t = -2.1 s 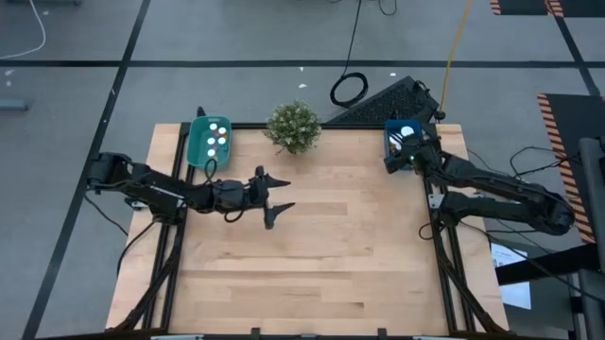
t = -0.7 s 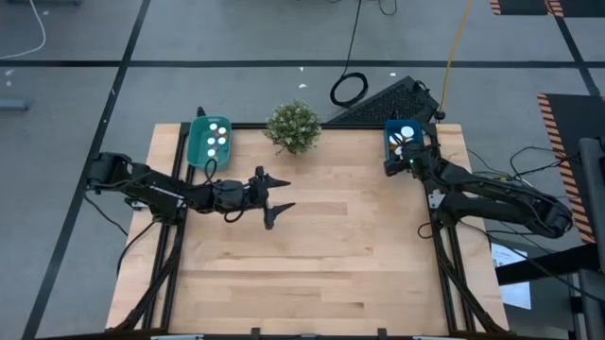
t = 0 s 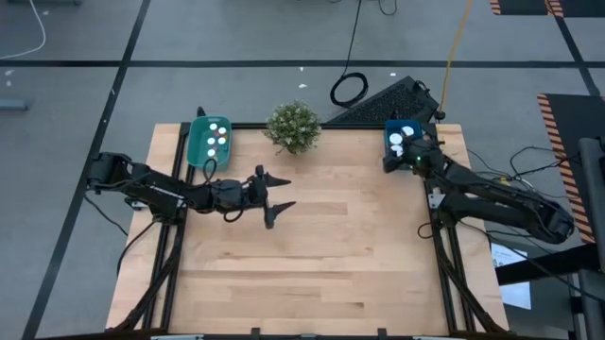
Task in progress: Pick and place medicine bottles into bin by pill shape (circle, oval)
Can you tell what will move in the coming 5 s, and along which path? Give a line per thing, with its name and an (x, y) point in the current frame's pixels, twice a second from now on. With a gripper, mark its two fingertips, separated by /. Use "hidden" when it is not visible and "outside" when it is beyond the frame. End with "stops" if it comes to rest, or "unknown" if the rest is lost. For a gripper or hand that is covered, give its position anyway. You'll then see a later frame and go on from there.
robot's left gripper: (292, 183)/(296, 202) (284, 172)/(289, 192) (267, 157)/(276, 174) (266, 185)/(266, 186) (264, 200)/(264, 201) (251, 197)/(251, 197) (245, 200)/(245, 200) (244, 204)/(244, 205) (244, 197)/(244, 198) (245, 198)/(245, 198) (240, 195)/(240, 196)
robot's right gripper: (388, 147)/(402, 142) (374, 162)/(382, 152) (380, 157)/(384, 150) (374, 167)/(374, 165) (371, 190)/(371, 190) (372, 197)/(372, 197) (373, 198)/(373, 198) (374, 199)/(374, 199) (376, 198)/(376, 198) (378, 194)/(378, 194) (379, 192)/(379, 192)

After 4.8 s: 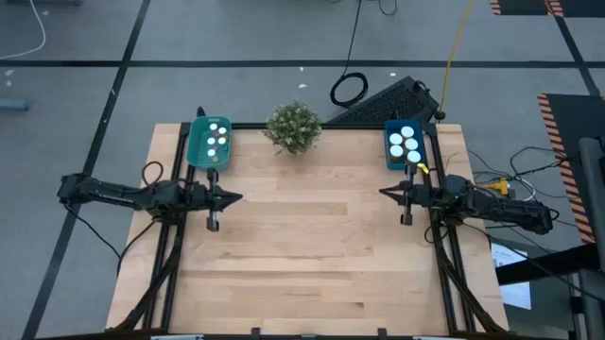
robot's right gripper: (379, 191)/(379, 191) (379, 192)/(379, 192) (378, 193)/(378, 193) (378, 193)/(378, 193) (378, 193)/(378, 193) (378, 196)/(378, 196) (377, 196)/(377, 196) (377, 199)/(377, 199) (377, 202)/(377, 202) (378, 208)/(378, 208) (378, 212)/(378, 212)

